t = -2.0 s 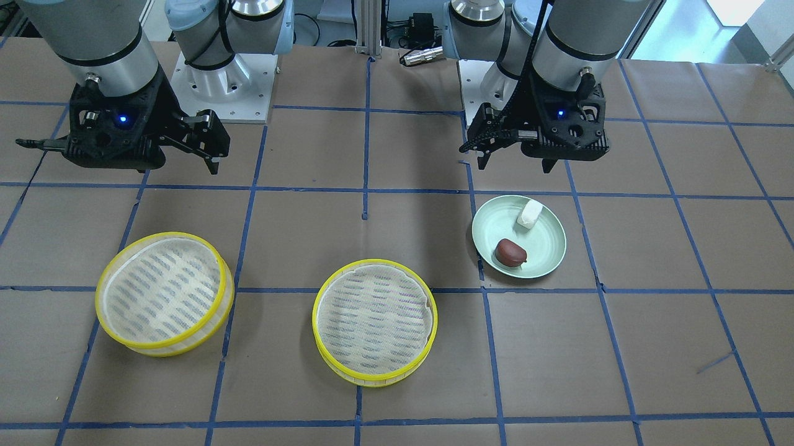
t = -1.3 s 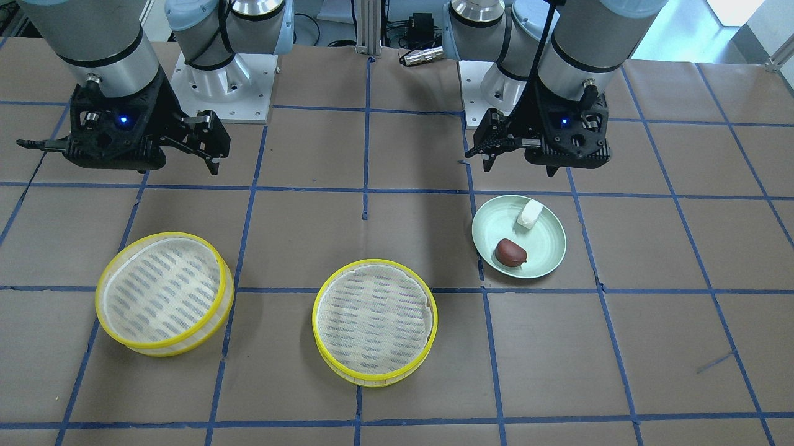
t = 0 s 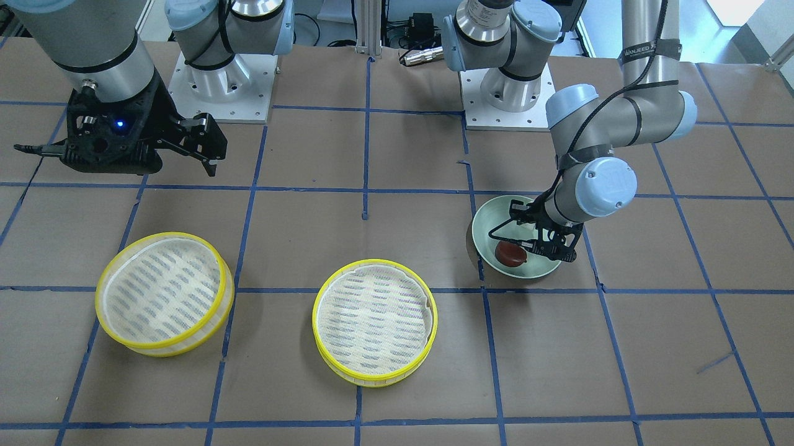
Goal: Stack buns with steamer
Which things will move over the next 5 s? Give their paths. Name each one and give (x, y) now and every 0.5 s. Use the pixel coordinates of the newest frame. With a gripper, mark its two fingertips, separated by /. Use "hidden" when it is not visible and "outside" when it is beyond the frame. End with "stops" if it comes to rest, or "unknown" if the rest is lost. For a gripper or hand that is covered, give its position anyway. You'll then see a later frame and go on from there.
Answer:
white bun: hidden hidden (478, 245) (418, 295) (373, 333) (380, 334) (387, 334) (386, 337) stops
brown bun: (510, 253) (510, 253) (510, 253) (510, 253) (510, 253) (510, 253) (510, 253) (514, 255) (518, 257) (528, 257) (529, 253)
yellow-rimmed steamer tray: (165, 294) (165, 294) (165, 294) (165, 294) (165, 294) (165, 294) (165, 294) (180, 295) (195, 297) (230, 300) (286, 303)
robot's left gripper: (538, 224)/(517, 219) (529, 229)/(523, 228) (490, 252)/(485, 252) (409, 290)/(404, 290) (401, 289)/(370, 291) (475, 269)/(428, 271) (546, 255)/(504, 253) (534, 249)/(498, 245) (523, 251)/(503, 249) (529, 251)/(525, 251) (545, 247)/(540, 246)
robot's right gripper: (212, 173)/(148, 172) (196, 188)/(129, 188) (151, 238)/(84, 240) (93, 285)/(25, 292) (109, 295)/(54, 301) (124, 284)/(76, 289) (119, 285)/(92, 288) (100, 289)/(95, 289) (102, 293)/(97, 294) (161, 291)/(156, 291) (230, 281)/(226, 280)

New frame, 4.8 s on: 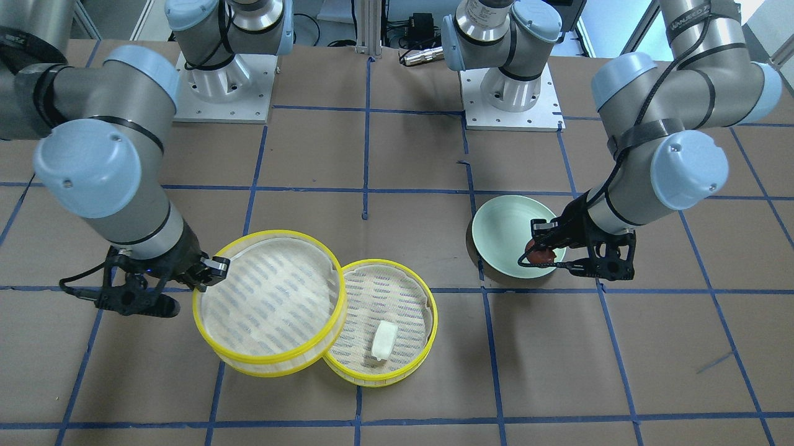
brown bun: (540, 254) (517, 252) (495, 251) (472, 250) (447, 258) (421, 266) (394, 278) (368, 292) (341, 306) stops
yellow-rimmed steamer tray: (270, 302) (304, 303) (337, 304) (367, 305) (370, 307) (372, 308) stops
robot's left gripper: (541, 247)/(537, 247) (540, 245)/(536, 245) (519, 244)/(515, 244) (470, 244)/(467, 245) (428, 251)/(424, 253) (419, 260)/(415, 262) (420, 264)/(413, 266) (435, 258)/(403, 270) (441, 255)/(400, 270) (461, 235)/(415, 247) (510, 186)/(454, 190)
robot's right gripper: (201, 286)/(197, 285) (260, 280)/(255, 279) (294, 280)/(290, 279) (307, 278)/(303, 277) (312, 278)/(309, 277) (315, 279)/(311, 277) (318, 279)/(314, 278) (318, 280)/(314, 279) (329, 284)/(302, 273) (294, 267)/(241, 261) (226, 175)/(162, 177)

